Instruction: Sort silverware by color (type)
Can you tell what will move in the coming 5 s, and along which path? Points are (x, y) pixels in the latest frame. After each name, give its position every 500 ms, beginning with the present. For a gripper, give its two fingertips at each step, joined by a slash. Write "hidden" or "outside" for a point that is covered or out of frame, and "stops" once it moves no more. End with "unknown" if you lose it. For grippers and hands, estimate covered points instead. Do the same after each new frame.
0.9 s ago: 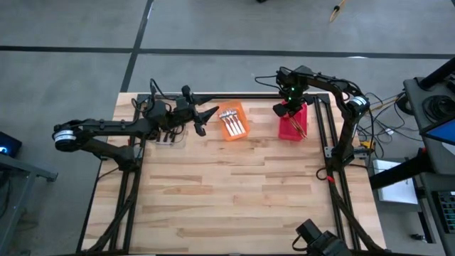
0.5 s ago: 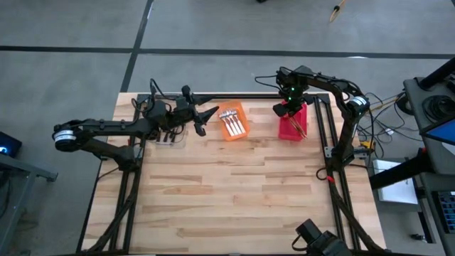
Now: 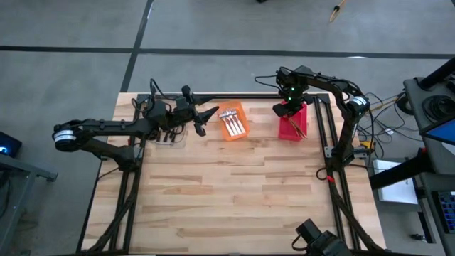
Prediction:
robot's left gripper: (215, 96)/(219, 106) (215, 96)/(219, 106) (217, 100)/(220, 109) (204, 111)/(207, 121) (186, 118)/(188, 128) (179, 126)/(181, 134) (175, 128)/(177, 137) (175, 130)/(176, 139) (178, 130)/(180, 138) stops
robot's right gripper: (288, 117)/(291, 116) (288, 115)/(291, 114) (282, 100)/(285, 98) (269, 103)/(270, 100) (276, 116)/(277, 113) (282, 122)/(283, 119) (287, 125)/(288, 122) (290, 127)/(291, 124) (288, 133)/(289, 130) stops

